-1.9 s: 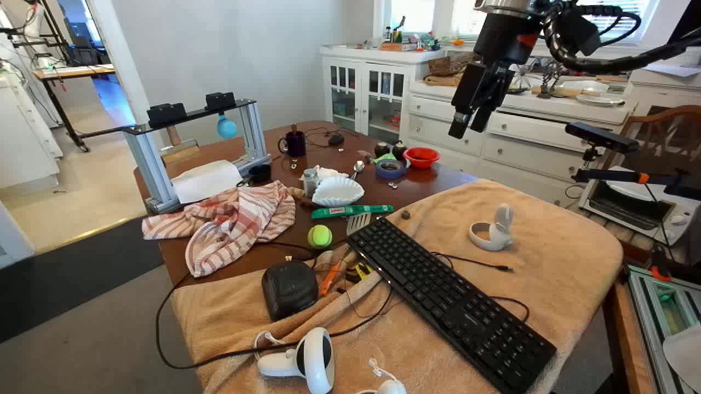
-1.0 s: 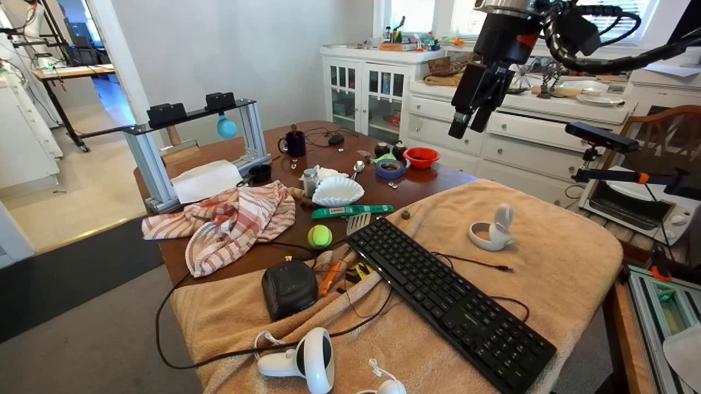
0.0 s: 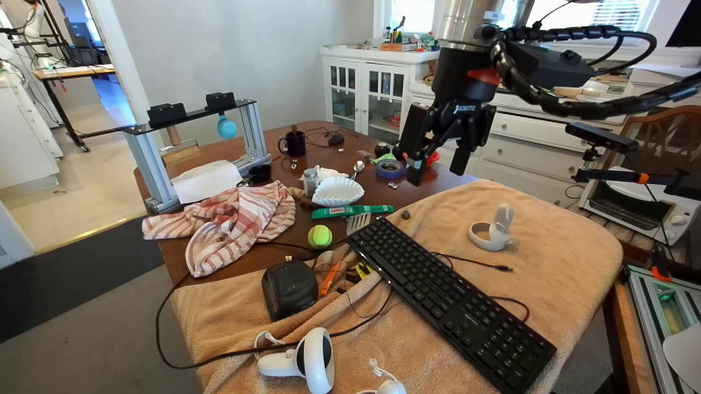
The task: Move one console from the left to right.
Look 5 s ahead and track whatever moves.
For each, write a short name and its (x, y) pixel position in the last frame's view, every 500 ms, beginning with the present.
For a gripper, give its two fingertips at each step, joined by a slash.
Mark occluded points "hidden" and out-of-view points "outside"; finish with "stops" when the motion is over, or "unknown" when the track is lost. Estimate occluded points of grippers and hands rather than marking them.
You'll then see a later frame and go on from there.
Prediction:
white VR controller: (384, 392) (384, 392) (384, 392) (384, 392) (384, 392) (384, 392) (384, 392) (384, 392) (384, 392) (382, 390) (403, 362)
gripper: (454, 173)/(415, 183) (448, 210)/(405, 227) (448, 233)/(403, 254) (448, 248)/(403, 272) (427, 285)/(379, 308) (408, 319)/(359, 346) (401, 346)/(357, 374) (393, 356)/(362, 377) (374, 364)/(371, 366) (371, 359)/(368, 360) (393, 298)/(390, 299)

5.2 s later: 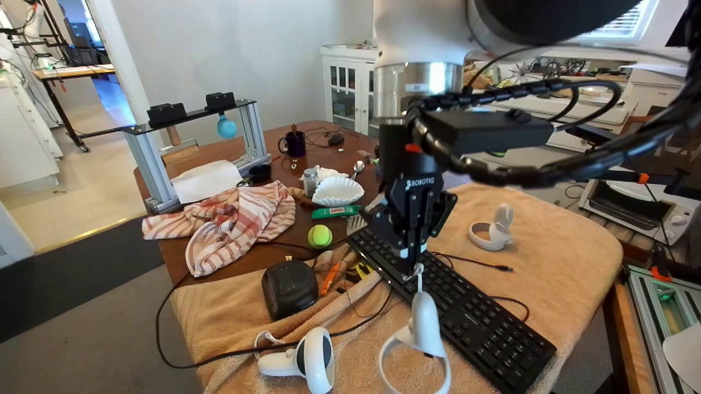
white VR controller: (417, 346) (443, 301) (468, 257) (487, 217) (482, 198) (478, 192) (469, 190) (461, 198) (461, 207) (459, 209) (456, 211)
gripper: (409, 270)/(407, 271) (435, 197)/(432, 197) (468, 173)/(466, 173) (495, 161)/(492, 160) (501, 154)/(499, 153) (495, 154)/(493, 153) (484, 152)/(482, 151) (475, 163)/(474, 162) (473, 173)/(472, 172) (471, 178)/(469, 177) (468, 180)/(467, 179)

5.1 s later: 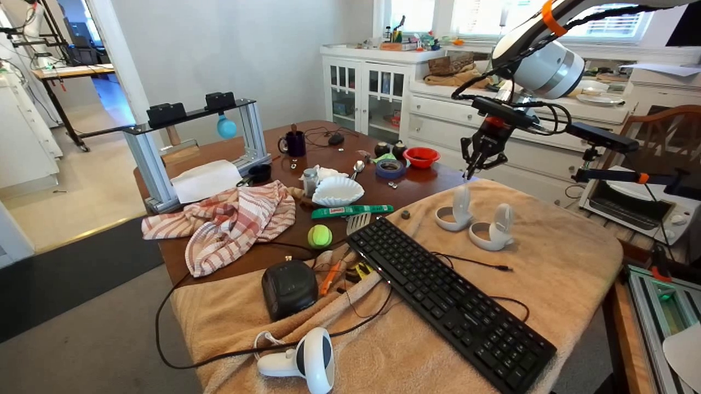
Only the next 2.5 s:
gripper: (467, 181)/(466, 180) (463, 183)/(456, 179) (477, 169)/(449, 160) (486, 148)/(444, 144) (479, 130)/(435, 133) (484, 110)/(446, 118)

